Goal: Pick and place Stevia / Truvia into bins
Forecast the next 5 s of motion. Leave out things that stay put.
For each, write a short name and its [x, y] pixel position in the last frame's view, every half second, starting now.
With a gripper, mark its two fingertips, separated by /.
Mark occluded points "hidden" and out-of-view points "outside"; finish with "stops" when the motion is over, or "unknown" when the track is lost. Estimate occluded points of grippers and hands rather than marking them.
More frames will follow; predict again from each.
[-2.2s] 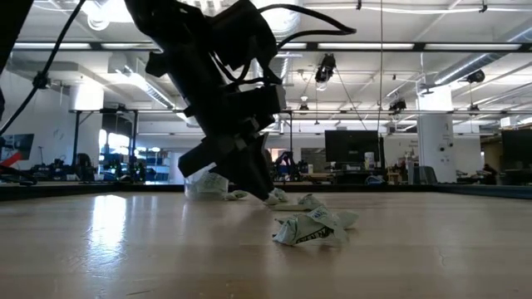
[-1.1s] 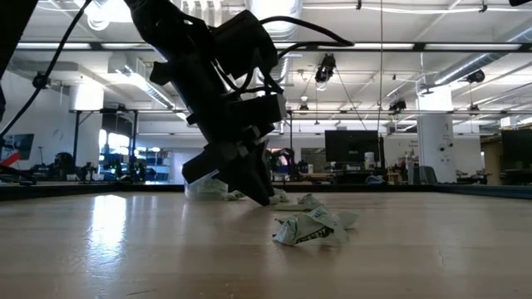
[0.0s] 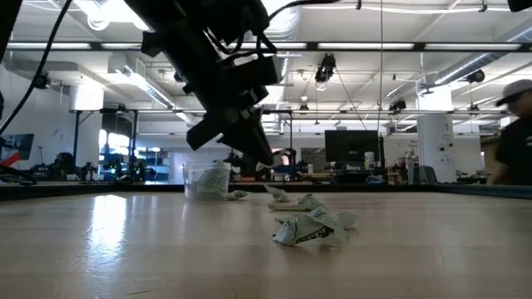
small crumpled green sweetener packet: [269, 164] [243, 156] [216, 149] [203, 153] [198, 166] [194, 176] stops
robot's left gripper: [270, 164]/[270, 164] [229, 142]/[229, 142] [208, 138]/[208, 138] [204, 161]/[204, 161] [205, 161]/[205, 161] [205, 158]/[204, 163] [213, 113]/[212, 116] [211, 93]/[210, 94] stops
robot's right gripper: outside/[519, 6] outside/[519, 13] [527, 11]/[512, 14] [519, 14]/[505, 16] [520, 13]/[506, 16] [520, 13]/[506, 16] [462, 29]/[453, 30] [393, 97]/[385, 99] [369, 156]/[358, 155] [353, 200]/[343, 197] [357, 205]/[331, 198]

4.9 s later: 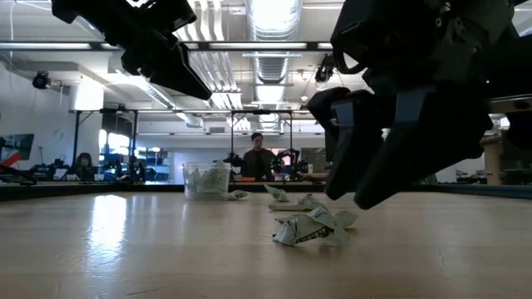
crumpled green sweetener packet: [321, 221] [318, 219] [314, 213] [357, 132] hidden hidden hidden hidden hidden hidden hidden
robot's left gripper: [210, 96]/[209, 97] [211, 95]/[209, 97] [210, 96]/[209, 97] [210, 96]/[209, 97] [210, 96]/[209, 97] [210, 96]/[209, 97] [210, 96]/[209, 97] [210, 96]/[209, 97] [210, 96]/[209, 97] [210, 96]/[209, 97] [214, 107]/[210, 106]
robot's right gripper: [356, 203]/[333, 196] [347, 232]/[327, 224] [335, 221]/[335, 220] [359, 145]/[359, 145] outside outside outside outside outside outside outside

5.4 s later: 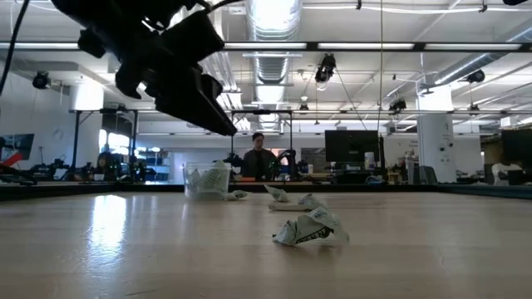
flat green sweetener packet: [292, 207] [292, 207] [292, 207] [292, 207] [294, 204] [295, 179] [257, 146] [218, 140] [204, 160] [201, 167] [201, 170]
robot's left gripper: [234, 133]/[229, 133] [273, 172]/[270, 175] [291, 202]/[288, 208] [283, 211]/[280, 216] [279, 215]/[279, 215] [282, 181]/[282, 181] [253, 147]/[253, 147] [220, 128]/[220, 128] [200, 157]/[200, 157] [201, 163]/[201, 163] [201, 161]/[201, 164]

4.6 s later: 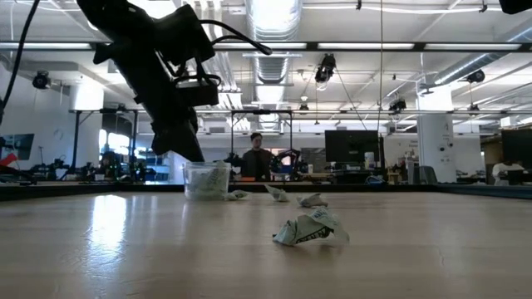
crumpled green sweetener packet: [312, 201] [312, 201] [312, 201] [312, 201] [312, 201] [312, 201] [313, 201] [319, 198] [333, 173] [346, 149] [424, 75]
robot's left gripper: [201, 163]/[201, 163] [201, 160]/[201, 165] [193, 129]/[195, 133] [191, 106]/[192, 108] stops
robot's right gripper: outside outside [431, 45]/[423, 48] [359, 109]/[355, 111] [354, 111]/[344, 118] [317, 188]/[312, 184] [311, 205]/[308, 199] [317, 207]/[314, 203] [318, 205]/[318, 205] [337, 156]/[337, 156] [441, 68]/[441, 68]

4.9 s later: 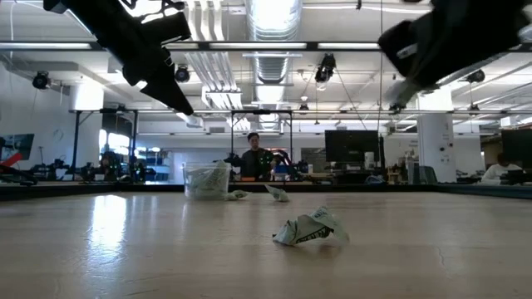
crumpled green sweetener packet: [401, 92] [515, 8] hidden hidden hidden hidden hidden hidden hidden hidden hidden
robot's right gripper: [411, 91]/[411, 91] outside outside outside outside outside outside outside outside outside outside

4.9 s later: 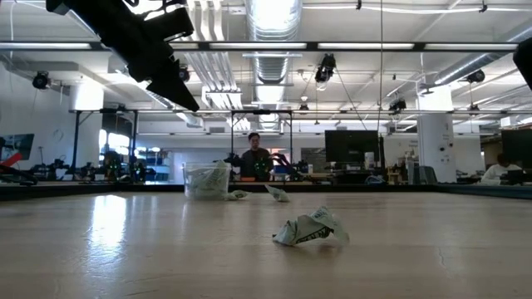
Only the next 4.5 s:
twisted green sweetener packet: [278, 194] [278, 194] [278, 194] [278, 194] [278, 194] [278, 194] [278, 194] [282, 194] [262, 157] [232, 143]
robot's left gripper: [196, 106]/[197, 108] [196, 106]/[197, 108] [217, 96]/[215, 96] [268, 129]/[265, 136] [278, 164]/[274, 169] [275, 179]/[271, 185] [277, 196]/[272, 202] [275, 199]/[275, 199] [274, 154]/[274, 154] [224, 143]/[224, 143]

